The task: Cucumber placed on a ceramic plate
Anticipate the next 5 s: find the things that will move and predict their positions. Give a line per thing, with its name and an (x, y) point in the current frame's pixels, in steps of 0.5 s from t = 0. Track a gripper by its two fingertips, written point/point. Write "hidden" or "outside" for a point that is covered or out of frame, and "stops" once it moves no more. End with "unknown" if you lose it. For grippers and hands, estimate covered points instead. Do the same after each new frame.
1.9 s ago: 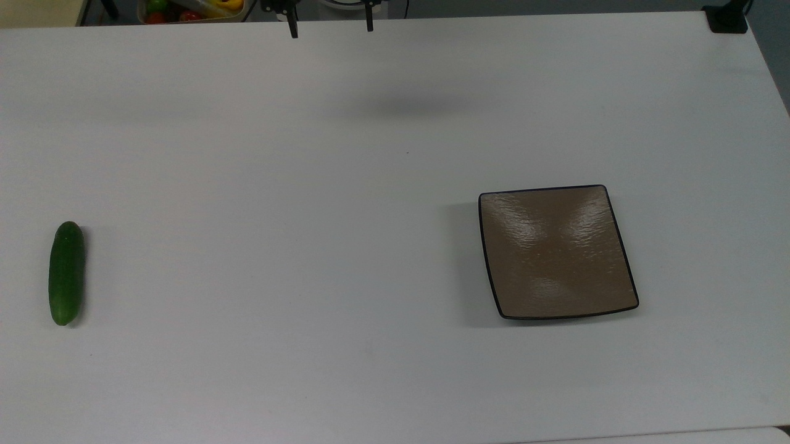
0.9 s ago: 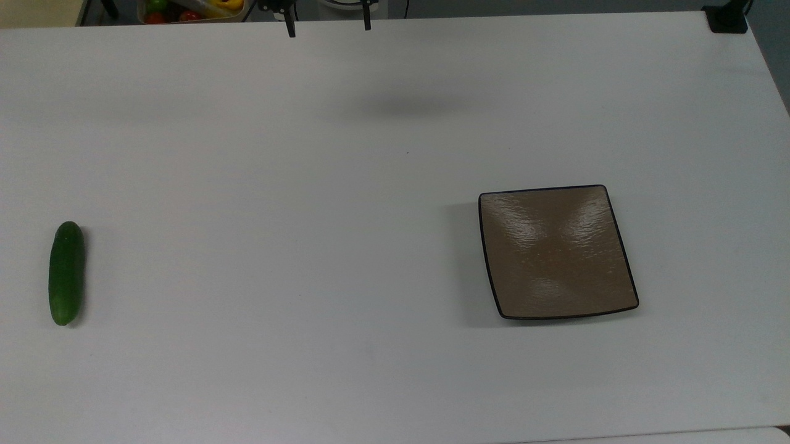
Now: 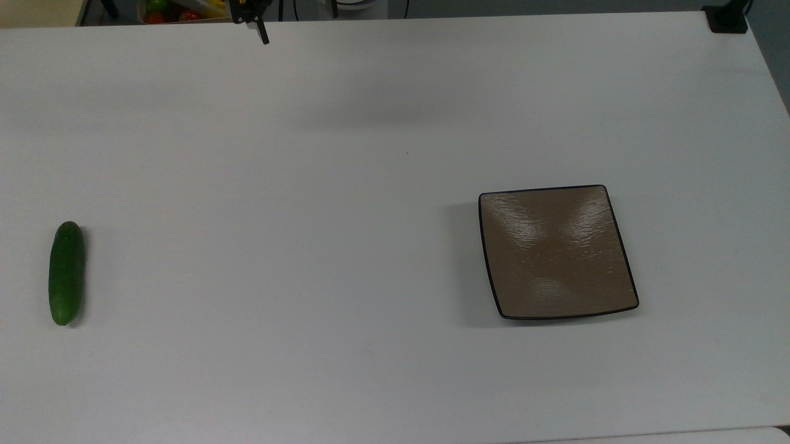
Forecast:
green cucumber: (67, 274) (67, 274) (67, 274) (67, 274) (67, 274) (67, 274) (67, 274) (67, 274) (63, 275) (54, 275) (45, 257)
gripper: (266, 40)/(331, 18) (258, 40)/(321, 19) (173, 52)/(242, 41) (54, 83)/(129, 88) (13, 154)/(81, 163) (6, 221)/(69, 235) (26, 255)/(84, 269) (31, 262)/(88, 276) (51, 275)/(76, 281) (50, 275)/(75, 281) (24, 255)/(51, 262)

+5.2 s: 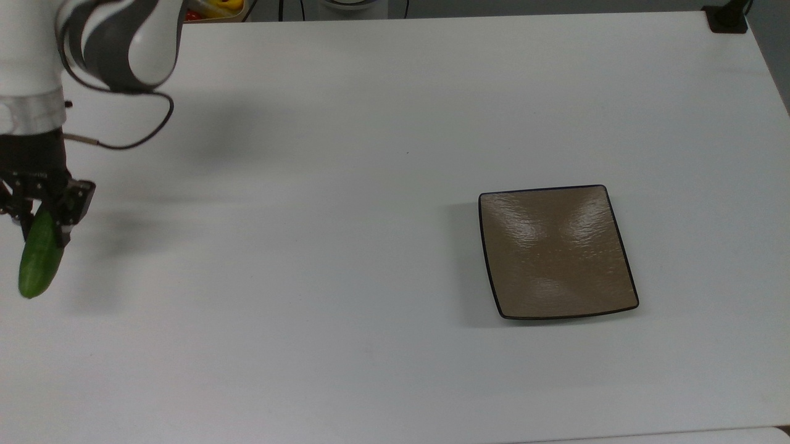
green cucumber: (43, 243) (128, 176) (243, 144) (365, 141) (455, 163) (510, 211) (544, 233) (553, 240) stops
gripper: (30, 237)/(59, 242) (106, 173)/(136, 173) (230, 130)/(261, 126) (353, 134)/(384, 129) (458, 161)/(489, 159) (507, 223)/(537, 221) (537, 247)/(565, 244) (545, 256)/(574, 252) (530, 253)/(590, 244) (515, 225)/(581, 218) (445, 104)/(514, 109)

